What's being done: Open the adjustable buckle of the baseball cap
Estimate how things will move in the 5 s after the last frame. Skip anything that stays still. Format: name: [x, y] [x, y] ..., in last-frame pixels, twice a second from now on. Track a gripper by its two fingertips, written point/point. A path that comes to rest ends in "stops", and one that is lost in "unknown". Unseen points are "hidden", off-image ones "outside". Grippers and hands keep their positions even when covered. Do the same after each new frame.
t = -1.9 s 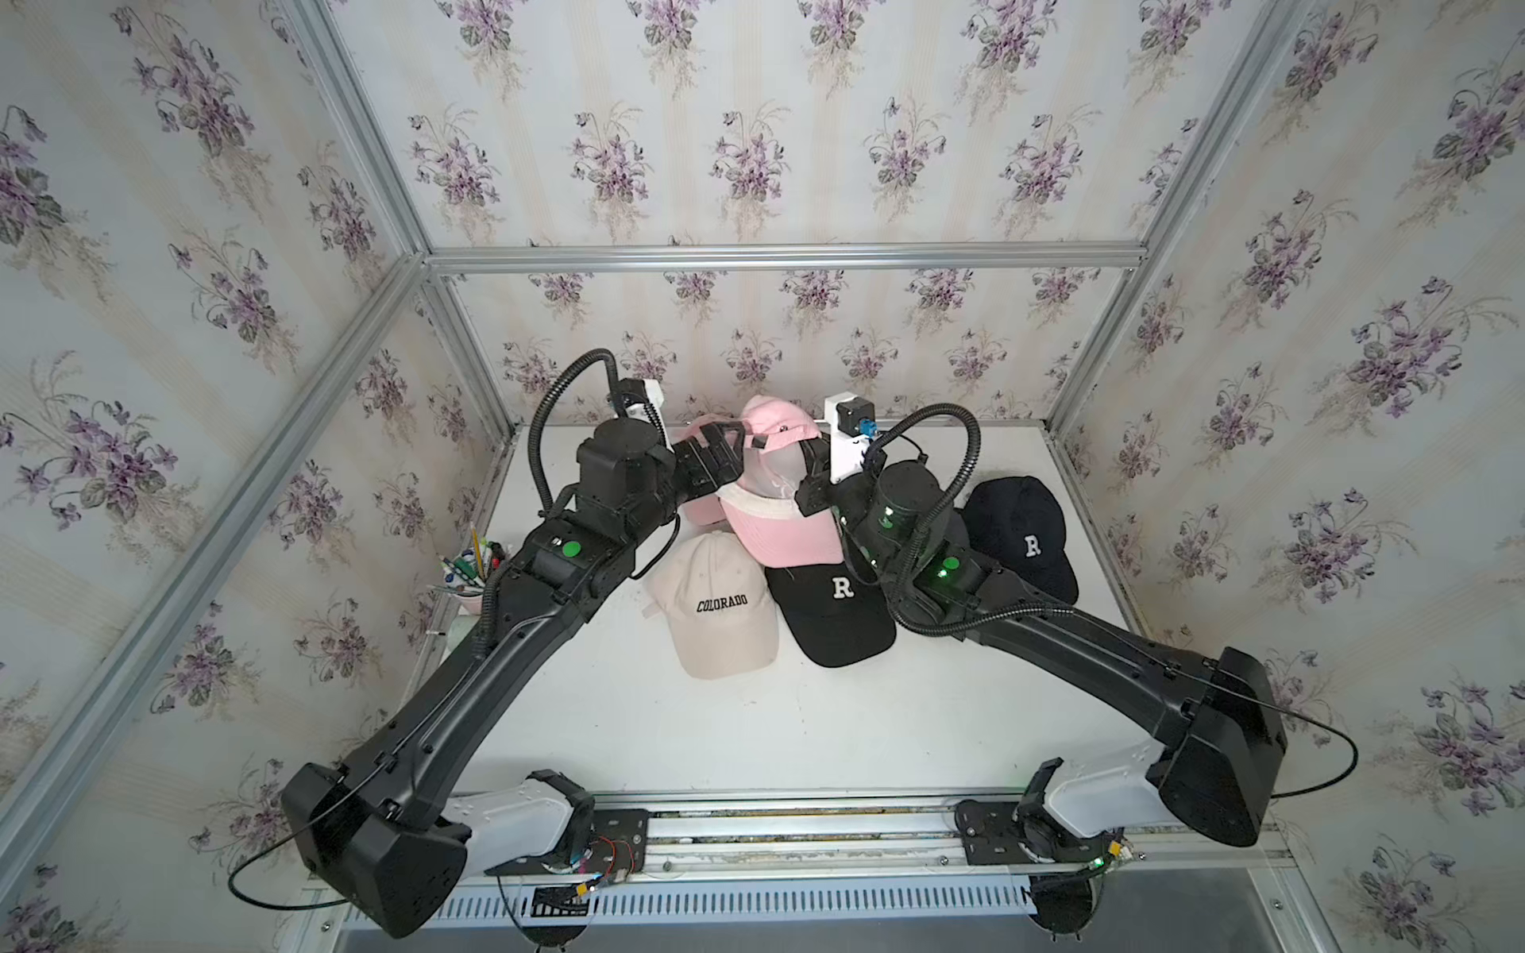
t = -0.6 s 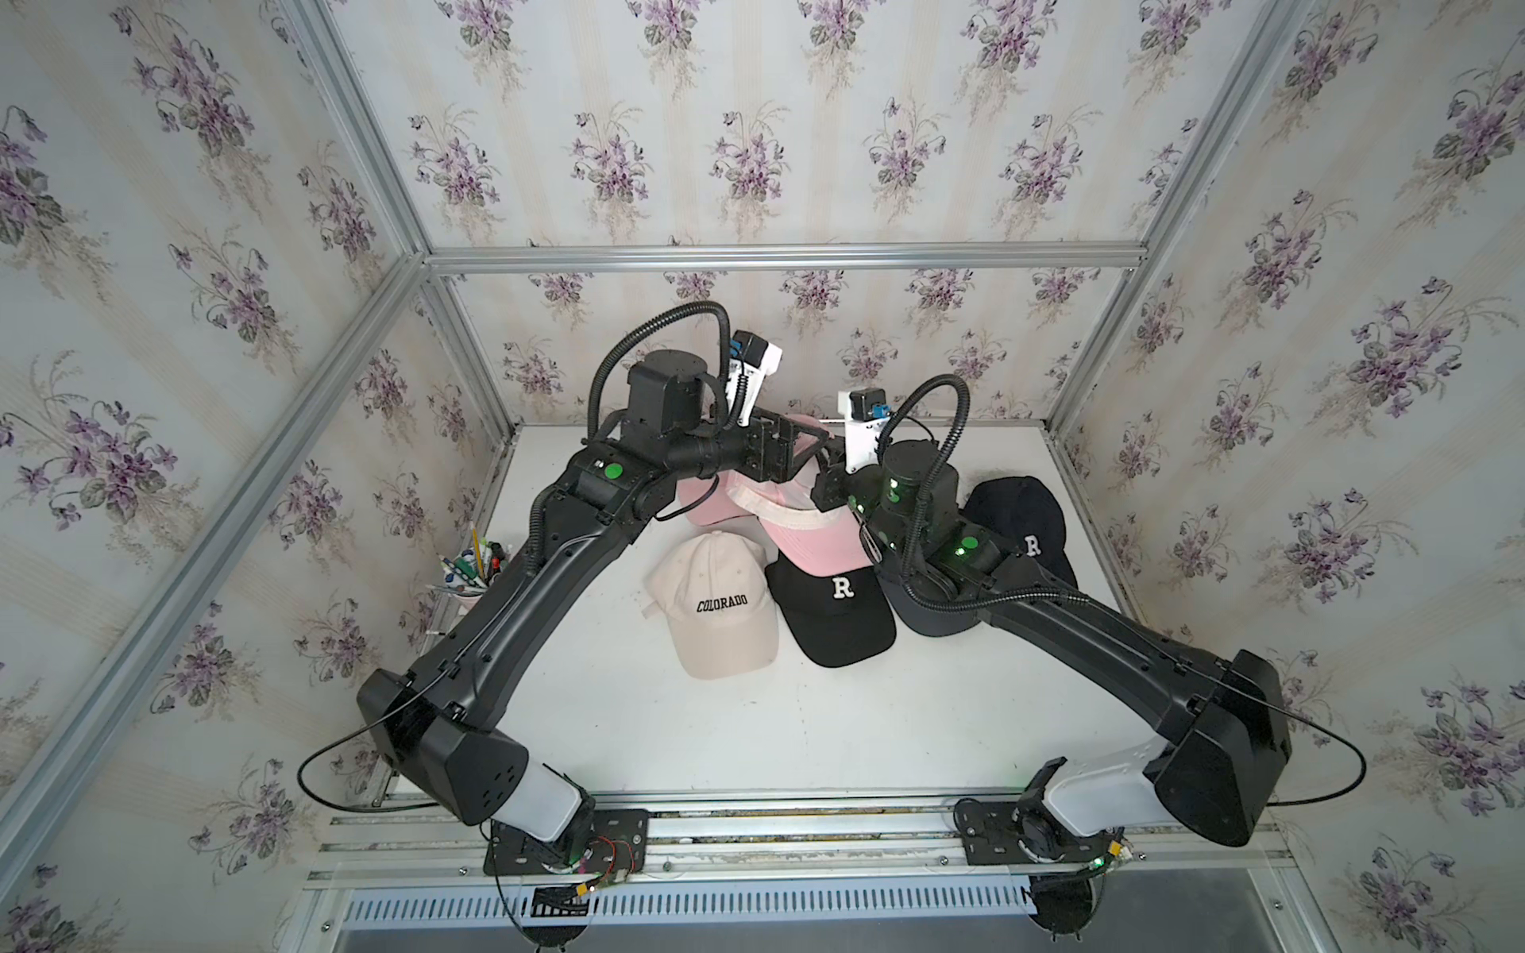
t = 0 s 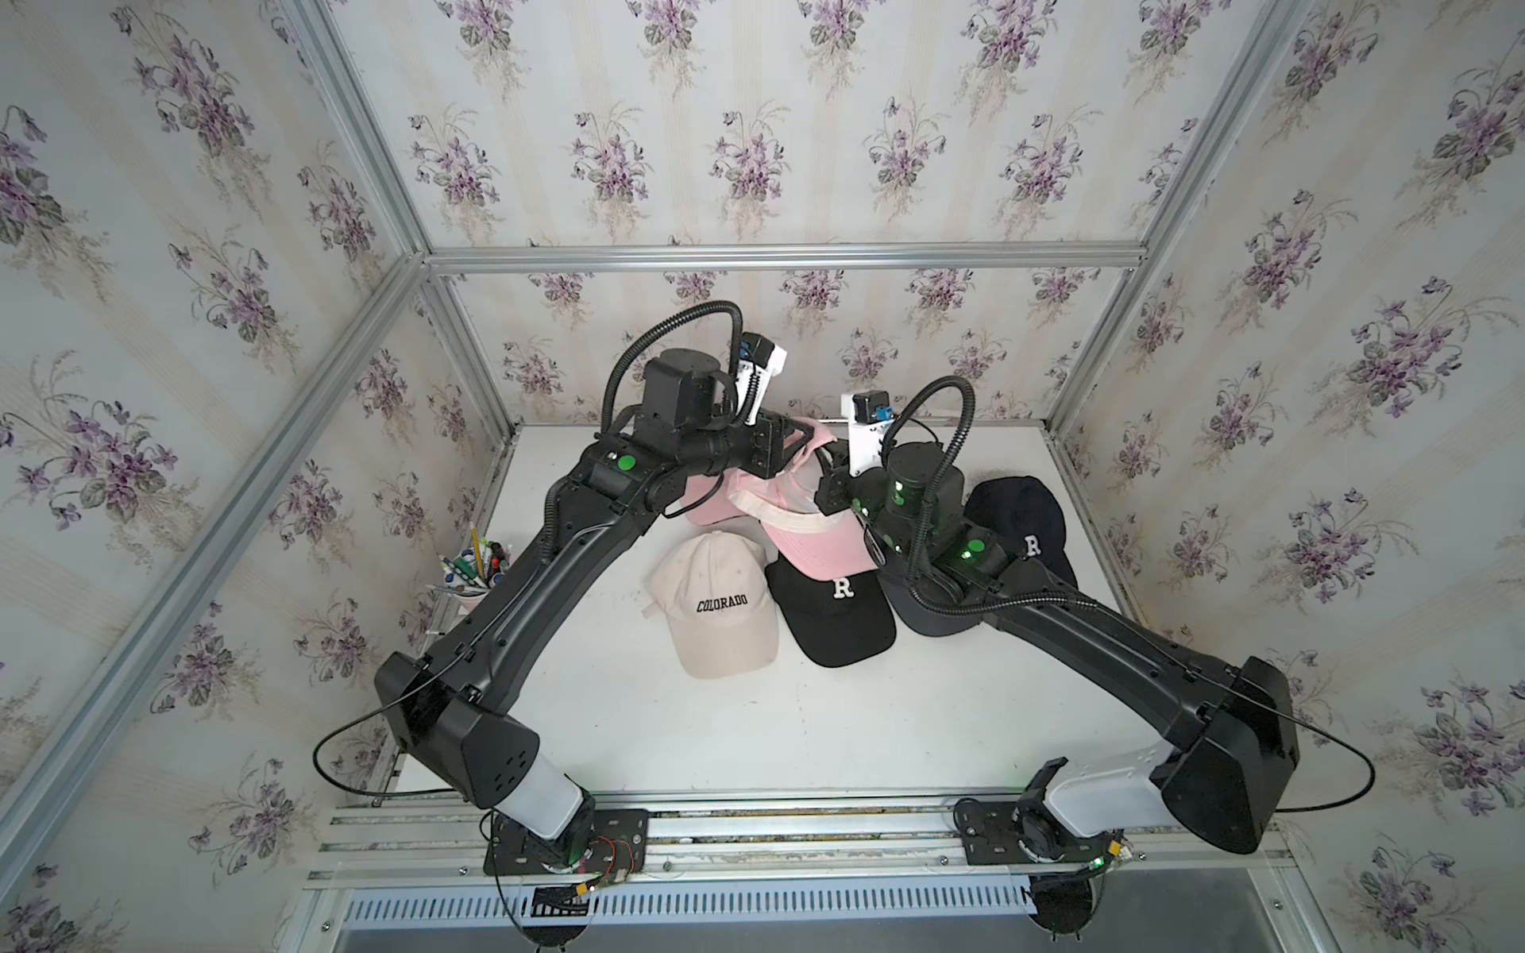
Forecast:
pink baseball cap: [805, 498] [810, 500] [815, 503] [819, 503] [822, 498] [826, 492] [831, 495] [828, 499] [805, 510] [791, 529] [797, 544]
robot's left gripper: [795, 426]/[812, 432] [800, 430]/[802, 431] [769, 422]/[770, 422] [750, 428]/[751, 429] [723, 420]/[772, 432] [724, 472]/[776, 500] [767, 452]/[816, 493] [785, 457]/[796, 467] [782, 463]/[784, 465] [793, 466]/[795, 468] [797, 477]/[799, 479]
robot's right gripper: [815, 438]/[816, 438] [820, 442]/[821, 442] [828, 445]/[829, 445] [837, 450]/[838, 450] [842, 439]/[843, 438] [841, 431]/[841, 431] [835, 433]/[836, 433] [830, 442]/[831, 441] [825, 460]/[839, 454] [783, 484]/[801, 467] [806, 473]/[811, 469]

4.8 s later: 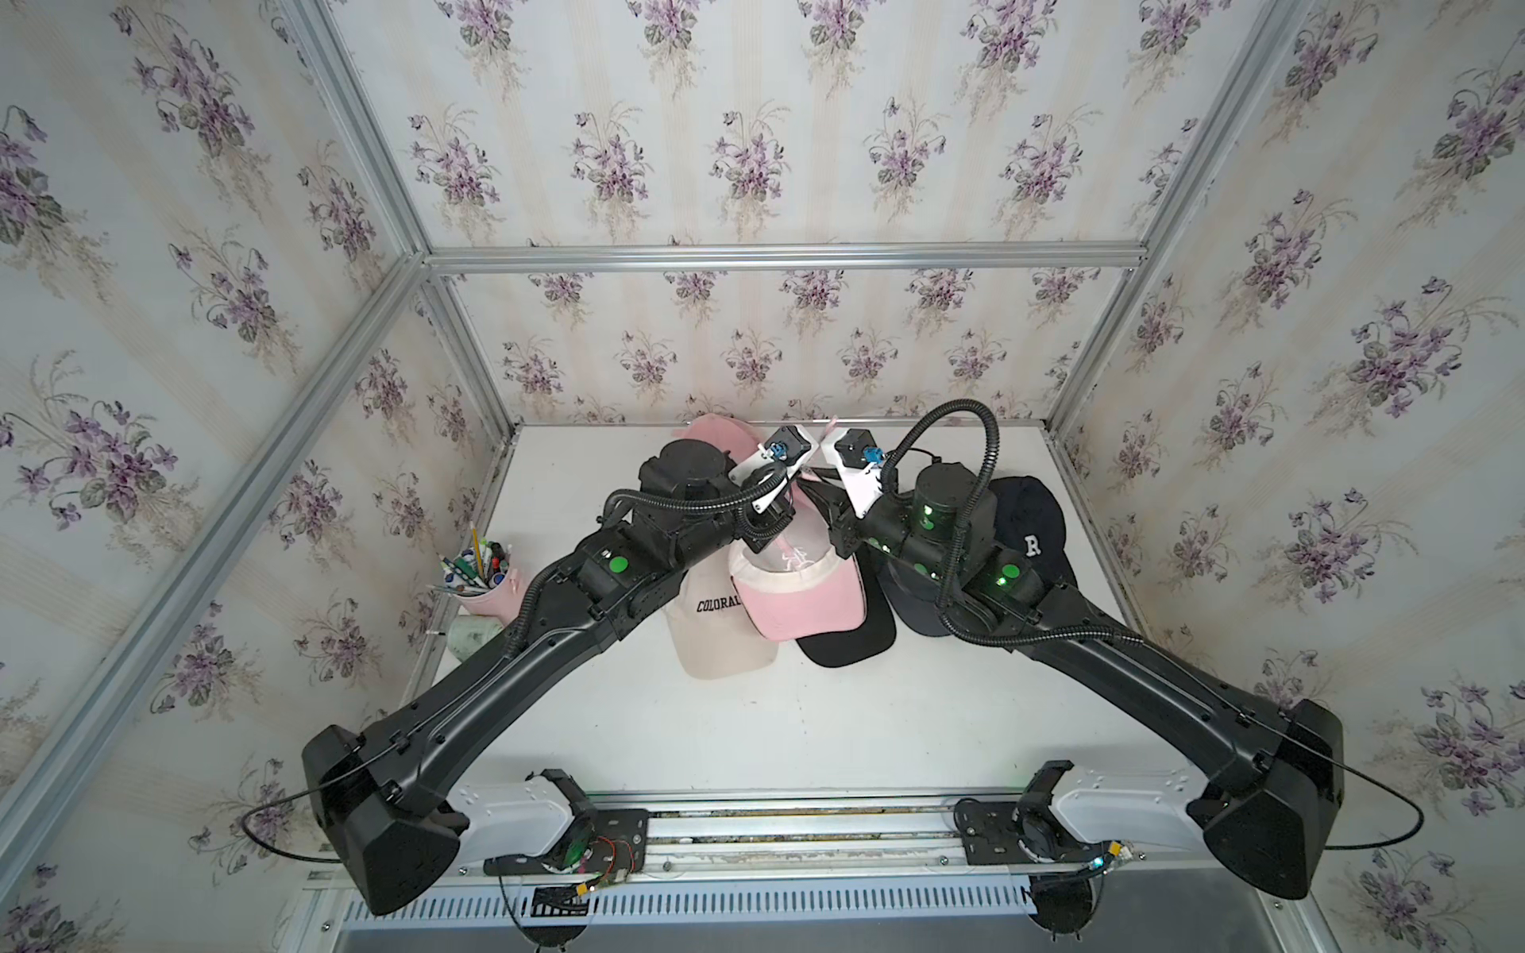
pink baseball cap: [793, 548] [803, 538] [813, 528] [821, 518] [829, 505] [841, 484] [848, 460] [855, 453] [858, 450] [876, 447] [892, 439]
robot's left gripper: [796, 470]/[798, 473] [802, 479]/[804, 481] [812, 481]/[814, 483] [811, 495]/[812, 497] [789, 461]/[827, 500] [792, 458]/[833, 495] [824, 495]/[863, 531] [844, 494]/[883, 526] [853, 496]/[891, 524] [864, 499]/[888, 517] [872, 509]/[875, 511]
robot's right gripper: [799, 479]/[807, 472] [810, 472]/[811, 470] [822, 460]/[823, 459] [843, 445]/[845, 445] [861, 425]/[862, 425] [870, 396]/[871, 396] [874, 379]/[876, 380] [883, 381]/[884, 382] [893, 384]/[894, 385] [901, 390]/[902, 390] [905, 395]/[907, 396]

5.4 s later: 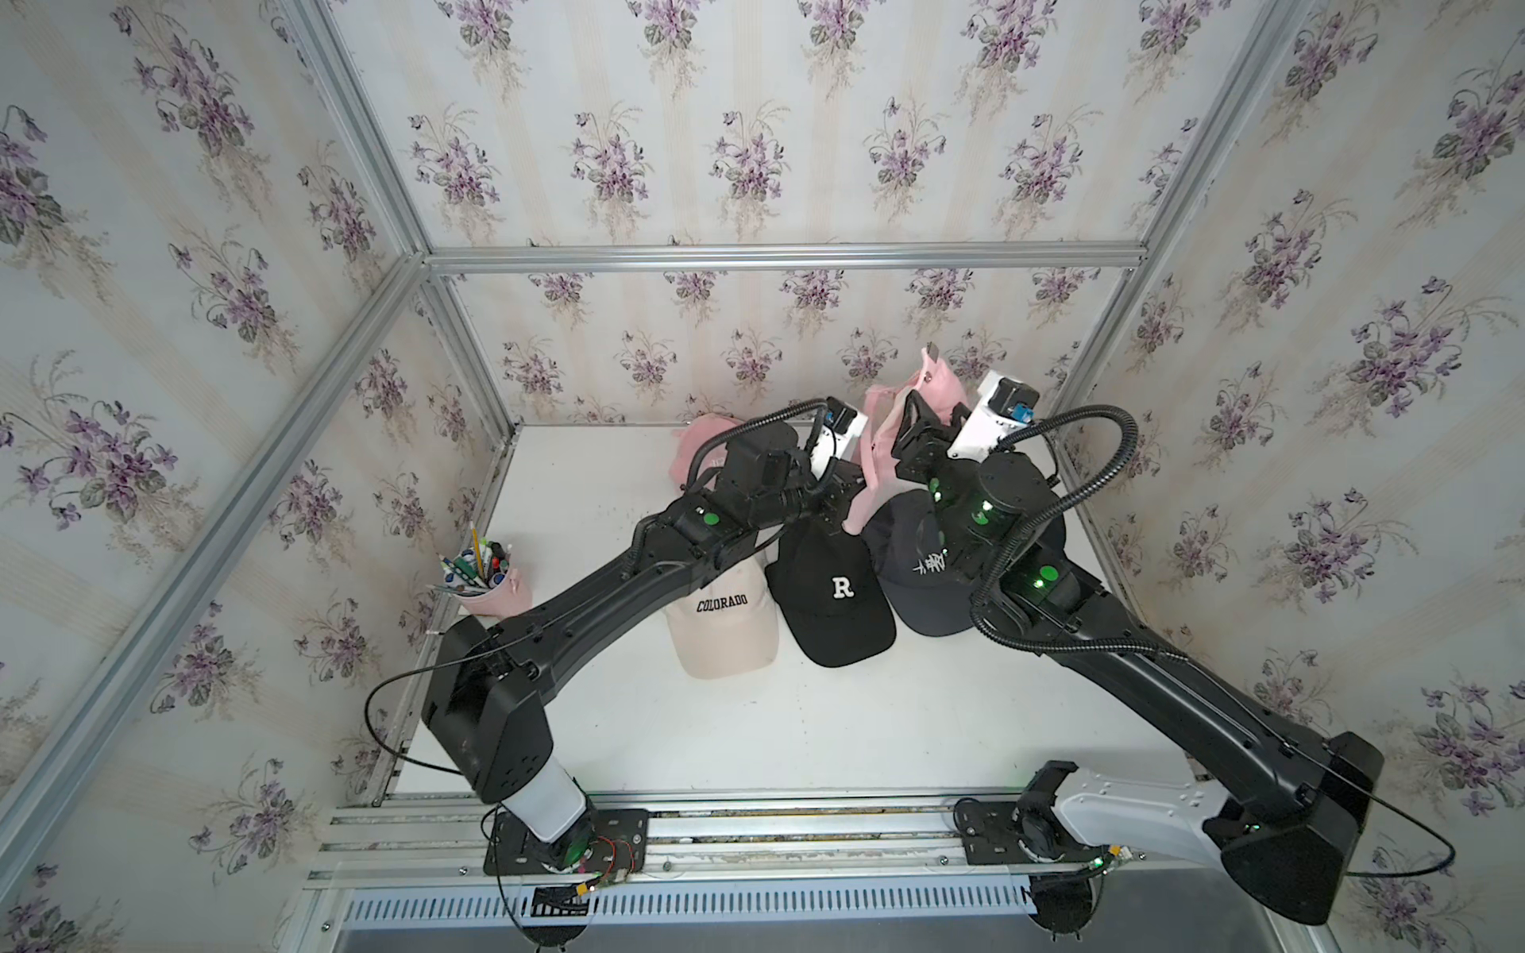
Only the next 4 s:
pink baseball cap: [906, 431] [865, 405] [840, 423] [834, 441] [827, 455] [817, 465] stops
robot's left gripper: [871, 474]/[874, 476] [848, 419]/[850, 419] [835, 422]/[837, 421] [825, 445]/[827, 444] [801, 465]/[813, 458] [765, 480]/[798, 471] [740, 468]/[784, 474] [572, 537]/[633, 537] [576, 571]/[632, 566]
robot's right gripper: [910, 395]/[952, 406] [917, 450]/[988, 451] [931, 488]/[1002, 489] [912, 494]/[982, 493] [906, 508]/[973, 510] [903, 522]/[968, 524] [950, 517]/[1016, 529] [962, 544]/[1022, 553] [963, 545]/[1021, 550]

